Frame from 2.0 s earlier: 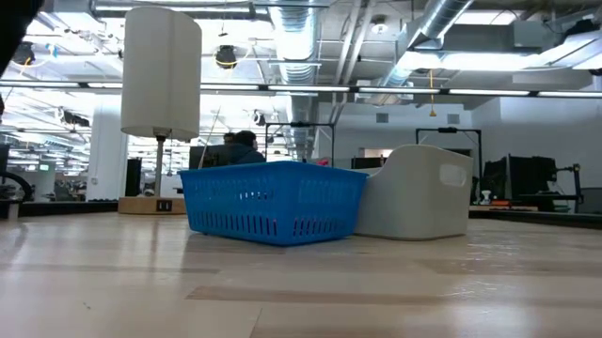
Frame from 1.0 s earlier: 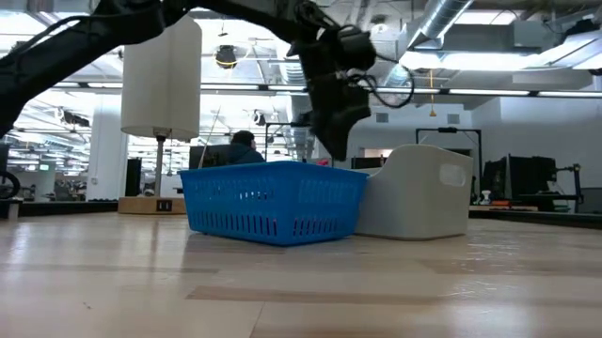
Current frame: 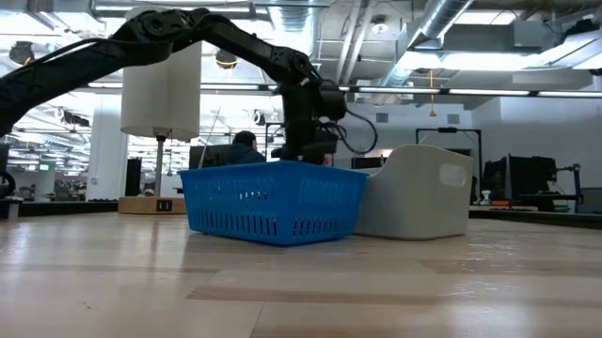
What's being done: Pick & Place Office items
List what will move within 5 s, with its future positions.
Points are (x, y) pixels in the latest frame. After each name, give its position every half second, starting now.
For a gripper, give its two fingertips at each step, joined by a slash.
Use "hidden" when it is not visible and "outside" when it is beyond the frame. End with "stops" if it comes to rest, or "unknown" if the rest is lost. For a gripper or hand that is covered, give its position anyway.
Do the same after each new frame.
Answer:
robot's left gripper: (296, 191)/(307, 194) (285, 194)/(291, 197) (283, 199)/(291, 202) (284, 201)/(294, 201) (284, 206)/(292, 206) (282, 209)/(293, 207) (281, 211)/(293, 208) (282, 211)/(292, 208) (291, 211)/(303, 208) (300, 212)/(316, 210) (312, 197)/(325, 193)

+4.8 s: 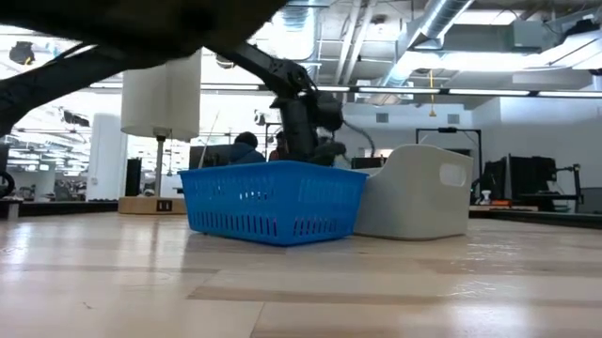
robot's left gripper: (304, 204)/(319, 200) (315, 198)/(329, 192) (325, 194)/(342, 183) (387, 156)/(399, 140) (364, 171)/(374, 163) (346, 195)/(349, 193) (337, 193)/(337, 193) (308, 121)/(308, 121) (294, 153)/(294, 153) (308, 174)/(308, 174) (315, 184)/(315, 184)

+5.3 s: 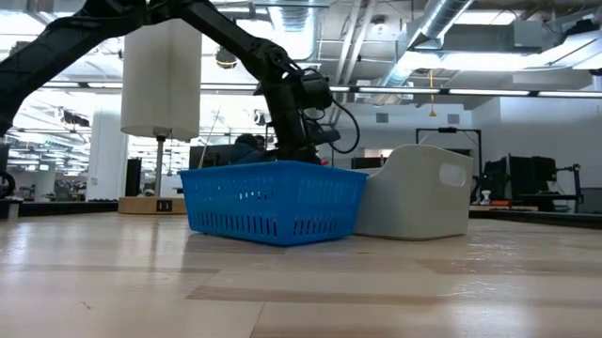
robot's left gripper: (308, 189)/(308, 189) (353, 161)/(353, 161) (360, 179)/(360, 179) (366, 172)/(366, 172) (370, 168)/(370, 168) (403, 115)/(403, 115) (329, 155)/(329, 155) (311, 184)/(311, 184) (310, 194)/(310, 194) (312, 200)/(312, 200) (327, 142)/(327, 142)

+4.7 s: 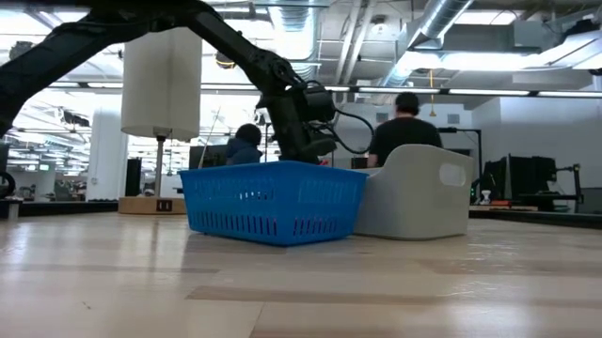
robot's left gripper: (312, 202)/(312, 202) (335, 53)/(335, 53) outside outside outside outside outside outside outside outside outside
robot's right gripper: outside outside outside (341, 86)/(347, 98) (303, 164)/(318, 176) (314, 179)/(314, 179) (321, 193)/(321, 193) (315, 202)/(315, 202) (319, 209)/(319, 209) (353, 219)/(353, 219) (334, 134)/(334, 134)

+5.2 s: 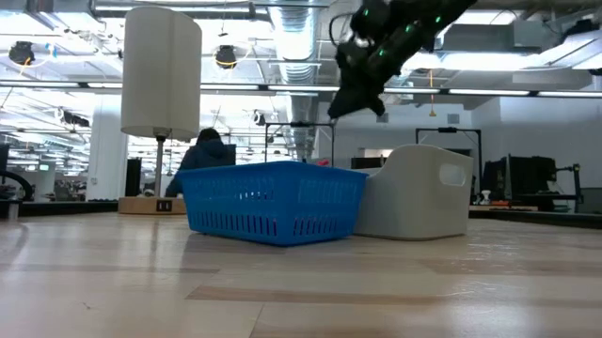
robot's left gripper: outside outside outside outside outside outside (244, 48)/(245, 47) (315, 143)/(326, 137) (314, 184)/(324, 181) (295, 197)/(306, 196) (280, 200)/(285, 200)
robot's right gripper: (329, 116)/(330, 118) (312, 194)/(312, 194) (310, 197)/(310, 197) (318, 208)/(318, 208) (339, 211)/(339, 211) (308, 186)/(308, 186) (344, 30)/(344, 30) outside outside outside outside

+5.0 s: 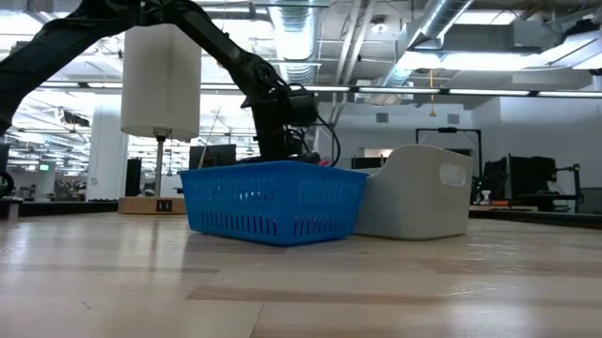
robot's left gripper: (280, 200)/(285, 200) (280, 209)/(280, 209) (272, 218)/(272, 218) (296, 190)/(296, 190) (304, 206)/(304, 206) (285, 210)/(285, 210) (286, 196)/(286, 196) (288, 203)/(288, 203) (288, 214)/(288, 214) (275, 184)/(276, 185) (249, 186)/(267, 184)

